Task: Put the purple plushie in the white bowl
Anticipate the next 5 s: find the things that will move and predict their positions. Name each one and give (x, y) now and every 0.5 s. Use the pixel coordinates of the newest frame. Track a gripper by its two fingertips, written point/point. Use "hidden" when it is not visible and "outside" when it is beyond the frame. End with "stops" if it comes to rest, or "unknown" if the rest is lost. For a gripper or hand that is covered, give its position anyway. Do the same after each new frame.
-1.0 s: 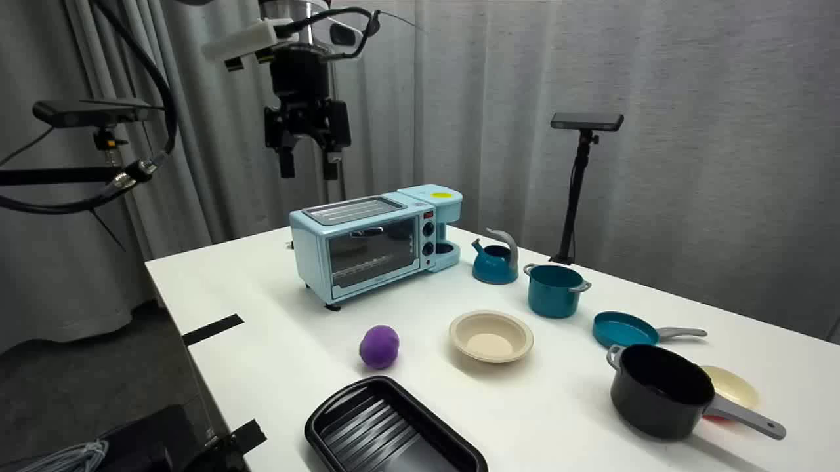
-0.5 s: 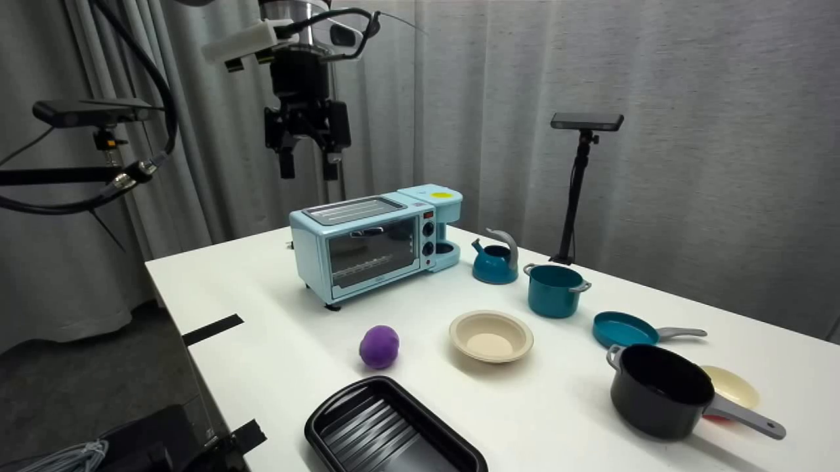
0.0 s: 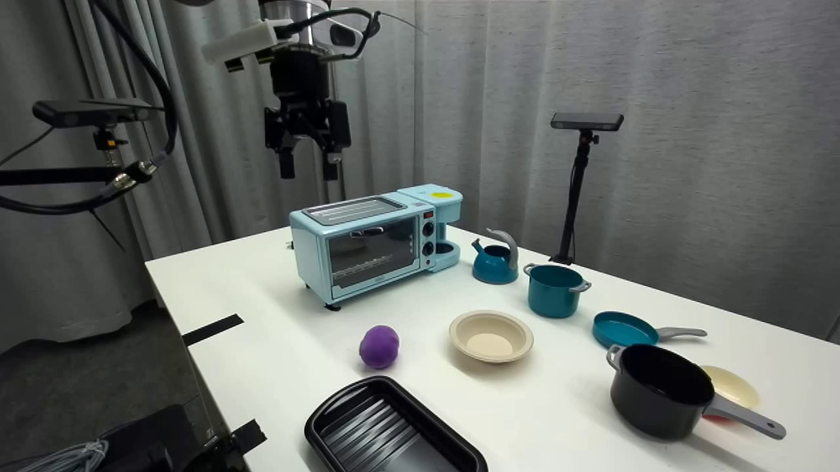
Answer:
purple plushie: (379, 347) (379, 347) (379, 347) (379, 347) (379, 347) (379, 347) (382, 337) (397, 307) (436, 264) (461, 284) (481, 315)
gripper: (332, 179)/(292, 177) (336, 183)/(296, 181) (359, 228)/(320, 221) (376, 288)/(337, 280) (385, 335)/(348, 324) (393, 358)/(357, 345) (387, 359)/(368, 352) (397, 319)/(387, 315) (442, 274)/(432, 269) (462, 301)/(453, 295) (484, 332)/(475, 325)

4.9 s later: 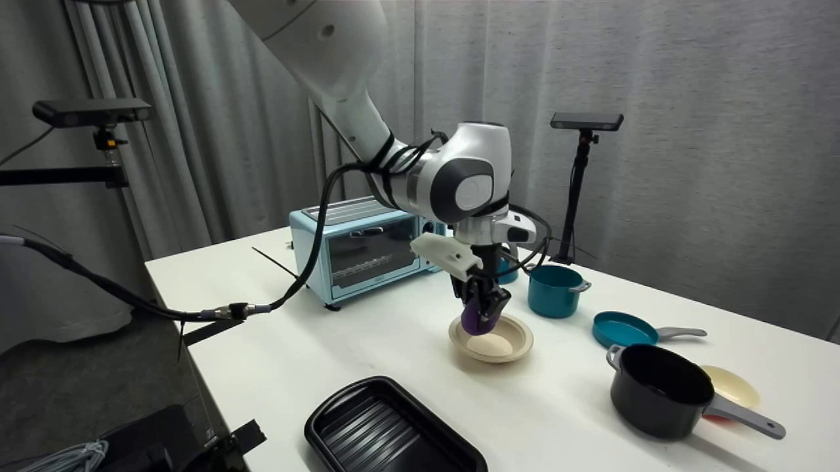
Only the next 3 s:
purple plushie: (480, 313) (486, 322) (491, 331) stops
gripper: (482, 328)/(473, 322) (492, 344)/(483, 337) (505, 341)/(478, 321) (514, 317)/(483, 296) (517, 303)/(485, 283) stops

